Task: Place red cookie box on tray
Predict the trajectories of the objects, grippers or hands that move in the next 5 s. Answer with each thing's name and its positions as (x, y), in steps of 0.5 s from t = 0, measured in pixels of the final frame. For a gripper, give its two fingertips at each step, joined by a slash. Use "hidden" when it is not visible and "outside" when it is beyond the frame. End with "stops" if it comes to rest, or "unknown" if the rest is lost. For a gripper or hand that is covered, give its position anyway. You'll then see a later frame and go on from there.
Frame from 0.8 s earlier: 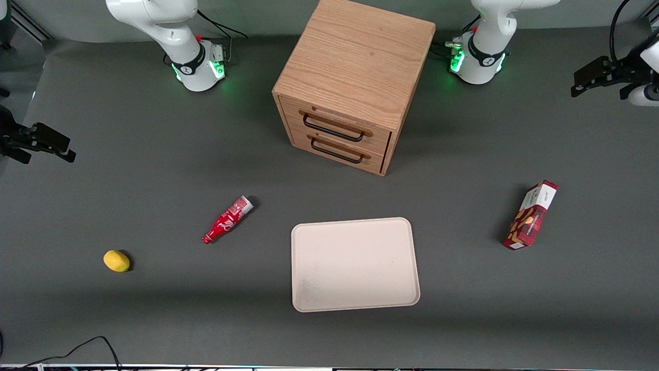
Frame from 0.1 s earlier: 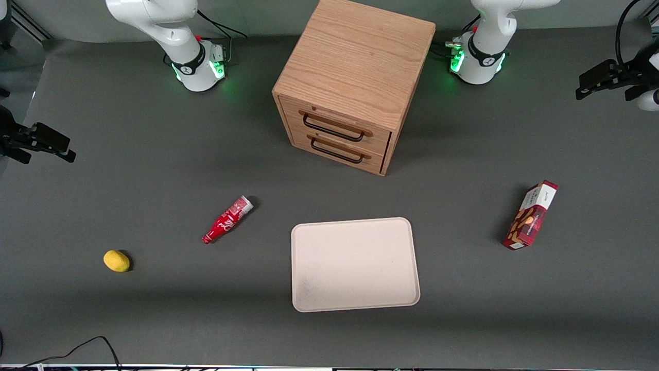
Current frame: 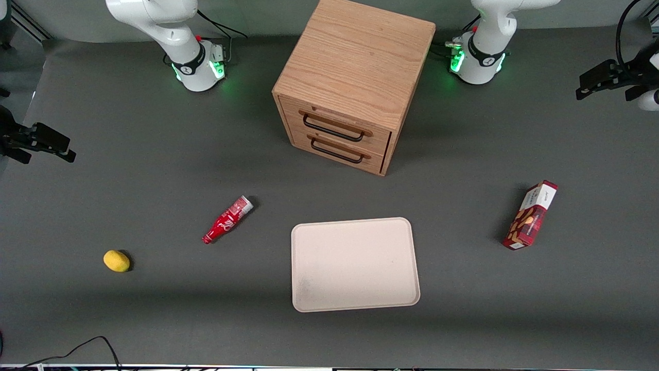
red cookie box: (530, 215) (530, 215) (530, 215) (530, 215) (530, 215) (529, 215) (529, 214) (541, 211) (531, 188) (511, 181) (463, 216)
gripper: (578, 96)/(624, 97) (592, 97)/(640, 98) (597, 135)/(638, 151) (552, 190)/(583, 206) (531, 204)/(559, 218) (517, 209)/(539, 221) (522, 214)/(529, 218) (539, 212)/(546, 216) (569, 178)/(579, 182) (491, 179)/(502, 180) (422, 224)/(432, 223)

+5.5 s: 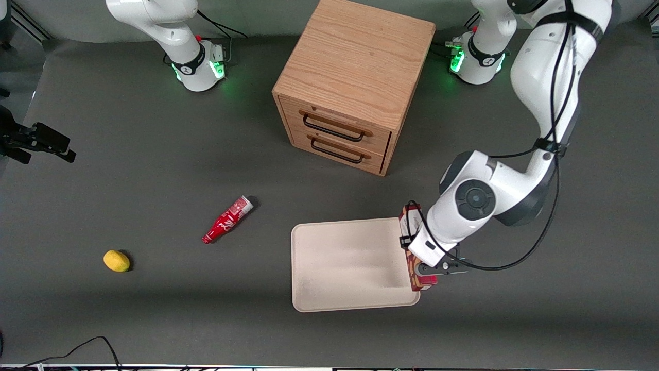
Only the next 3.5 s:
red cookie box: (418, 248) (413, 254) (409, 257) stops
gripper: (412, 249)/(421, 248) (405, 256)/(413, 255) (401, 258)/(414, 257) (397, 253)/(428, 249) (427, 218)/(464, 209) (517, 159)/(562, 152) (579, 108)/(627, 106) (575, 98)/(620, 97)

